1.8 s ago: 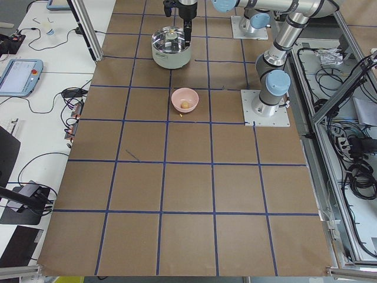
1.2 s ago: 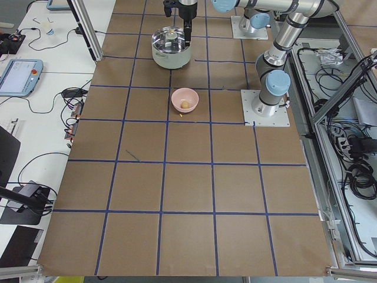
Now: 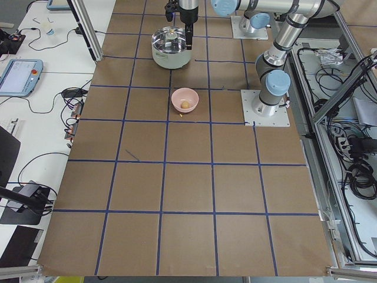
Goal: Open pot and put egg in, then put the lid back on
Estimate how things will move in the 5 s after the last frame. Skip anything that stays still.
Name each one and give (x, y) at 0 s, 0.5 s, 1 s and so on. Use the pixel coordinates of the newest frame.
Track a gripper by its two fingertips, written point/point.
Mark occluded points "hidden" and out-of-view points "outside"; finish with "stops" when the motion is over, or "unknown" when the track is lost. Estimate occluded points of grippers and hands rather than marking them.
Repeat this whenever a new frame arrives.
robot's left gripper: (189, 50)/(189, 37) (190, 54)/(191, 41) (192, 73)/(191, 60) (190, 87)/(190, 75) (188, 92)/(189, 79) (187, 95)/(191, 84) (185, 100)/(192, 89) (183, 101)/(193, 92) (178, 103)/(191, 97) stops
robot's right gripper: (185, 3)/outside (185, 4)/outside (185, 5)/outside (184, 6)/outside (182, 7)/outside (182, 7)/outside (182, 7)/outside (182, 8)/(183, 0) (182, 8)/(184, 1) (183, 9)/(184, 2) (184, 11)/(185, 4)

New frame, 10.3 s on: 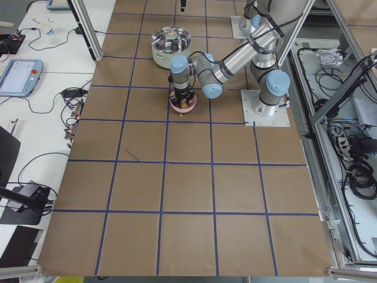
brown egg: (184, 105) (183, 100) (183, 94) (182, 82) (180, 69) (179, 58) (179, 54) (180, 51) stops
robot's left gripper: (180, 108)/(187, 105) (180, 106)/(187, 103) (179, 98)/(186, 94) (179, 93)/(184, 88) (175, 78)/(180, 73) (175, 63)/(177, 57) (176, 57)/(177, 51) stops
robot's right gripper: (183, 13)/(182, 4) (183, 13)/(183, 4) (182, 13)/(182, 5) (180, 10)/(180, 2) (178, 6)/outside outside outside outside outside stops

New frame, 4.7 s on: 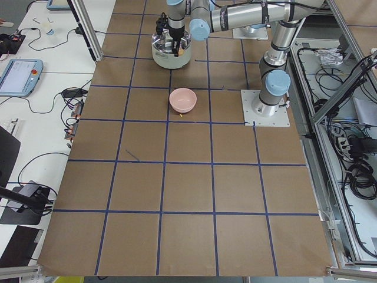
brown egg: (180, 51) (180, 51) (180, 51) (180, 51) (180, 51) (180, 51) (180, 51) (180, 51) (180, 51) (177, 47) (174, 42)
glass pot lid: (171, 39) (171, 39) (171, 39) (171, 39) (171, 39) (171, 39) (171, 39) (171, 38) (171, 33) (173, 24) (175, 14)
robot's left gripper: (177, 57)/(178, 51) (176, 57)/(178, 51) (176, 57)/(178, 51) (177, 57)/(178, 51) (177, 57)/(178, 51) (177, 57)/(178, 51) (177, 57)/(178, 51) (177, 57)/(178, 51) (176, 57)/(178, 51) (176, 57)/(177, 50) (172, 50)/(173, 44)
robot's right gripper: outside outside (176, 7)/outside (173, 26)/(176, 19) (171, 35)/(174, 27) (170, 37)/(173, 30) (171, 39)/(174, 32) (172, 39)/(174, 34) (172, 31)/(173, 27) (172, 13)/(174, 8) outside

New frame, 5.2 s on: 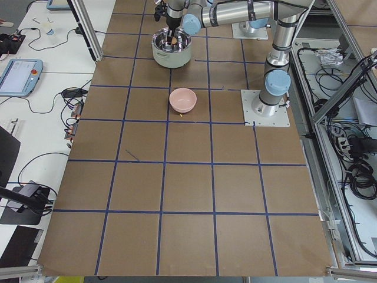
brown egg: (173, 40) (171, 37) (169, 38) (168, 41) (167, 42) (166, 45) (162, 48) hidden hidden hidden hidden
glass pot lid: (176, 10) (178, 7) (178, 7) (178, 7) (178, 7) (178, 7) (178, 9) (175, 16) (172, 23) (171, 30) (172, 36)
robot's left gripper: (169, 45)/(171, 40) (167, 40)/(169, 35) (164, 43)/(166, 38) (163, 43)/(166, 39) (163, 45)/(166, 40) (162, 43)/(165, 36) (161, 42)/(165, 33) (168, 47)/(171, 37) (182, 42)/(184, 31) (182, 39)/(183, 28) (182, 44)/(183, 32)
robot's right gripper: outside outside outside outside outside outside outside (177, 1)/outside (173, 19)/(174, 15) (172, 30)/(174, 26) (173, 34)/(176, 30)

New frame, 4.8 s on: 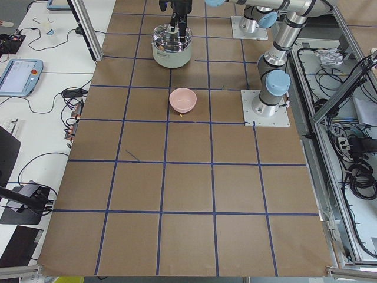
robot's right gripper: (173, 33)/(175, 29) (174, 34)/(176, 30) (174, 35)/(176, 31) (174, 36)/(176, 32) (174, 36)/(176, 32) (174, 36)/(176, 32) (174, 36)/(176, 32) (174, 36)/(176, 32) (173, 36)/(176, 31) (171, 30)/(173, 25) (169, 15)/(172, 7)

